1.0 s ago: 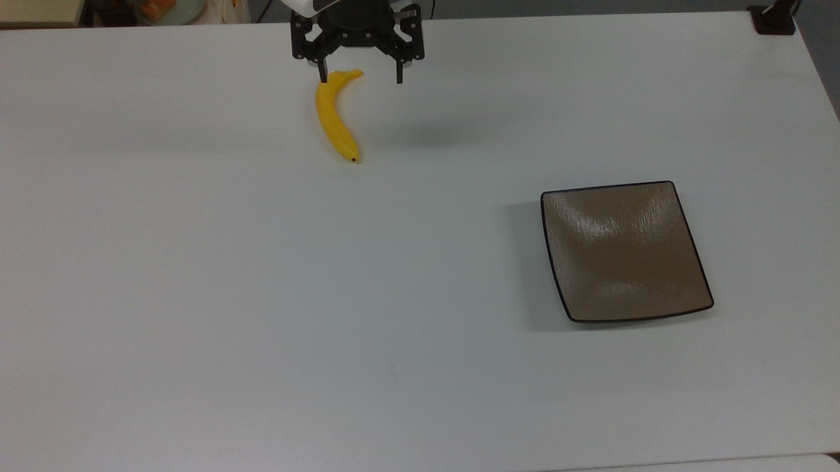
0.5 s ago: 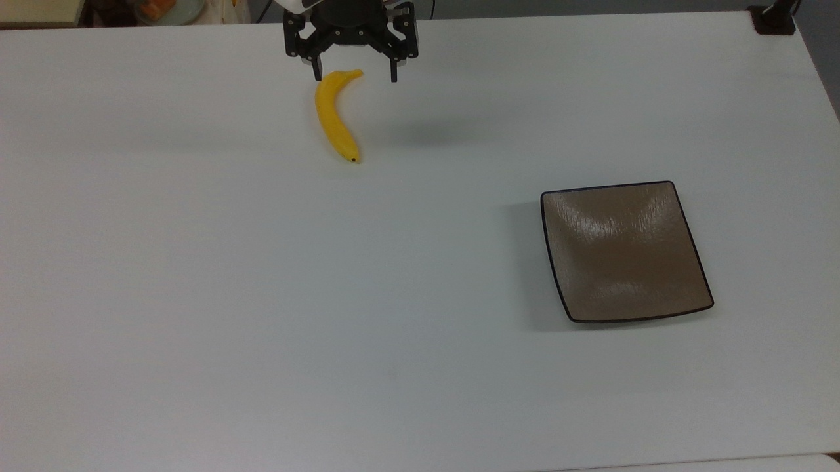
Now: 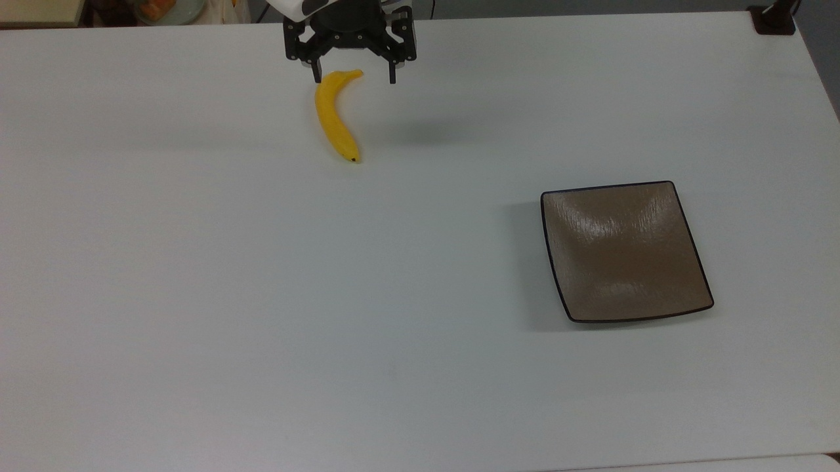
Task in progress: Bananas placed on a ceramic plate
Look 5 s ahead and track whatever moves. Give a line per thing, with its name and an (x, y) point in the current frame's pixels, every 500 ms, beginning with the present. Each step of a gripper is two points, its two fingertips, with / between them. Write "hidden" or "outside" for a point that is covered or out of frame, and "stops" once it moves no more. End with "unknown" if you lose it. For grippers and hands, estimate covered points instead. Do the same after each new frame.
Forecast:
yellow banana: (331, 115) (331, 115) (331, 115) (331, 115) (331, 115) (331, 115) (336, 113) (340, 113) (377, 114) (451, 132) (533, 174)
gripper: (322, 77)/(389, 77) (326, 85)/(388, 82) (326, 93)/(383, 91) (313, 98)/(366, 96) (307, 103)/(358, 98) (310, 111)/(356, 106) (324, 111)/(340, 109) (328, 113)/(345, 112) (366, 118)/(385, 116) (441, 133)/(461, 132) (531, 179)/(551, 179)

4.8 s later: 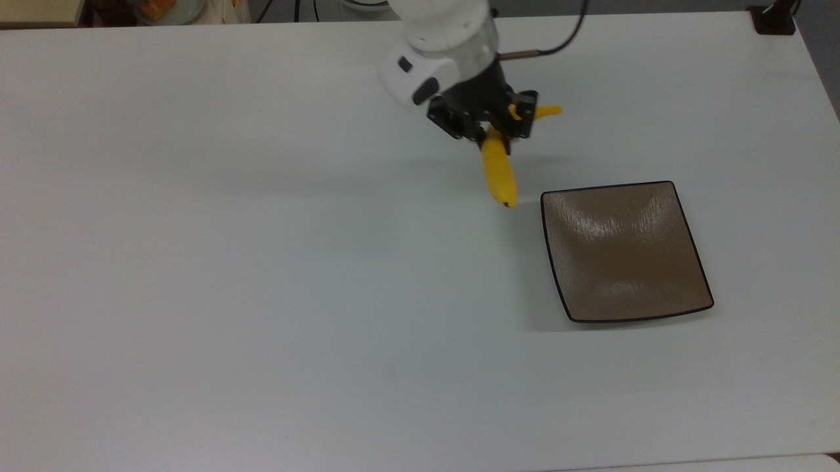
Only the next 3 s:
yellow banana: (500, 147) (571, 207) (612, 252) stops
gripper: (488, 149)/(508, 149) (561, 209)/(581, 210) (560, 213)/(620, 215) (517, 187)/(579, 186) (445, 141)/(504, 131) (381, 100)/(445, 97) (353, 80)/(418, 79)

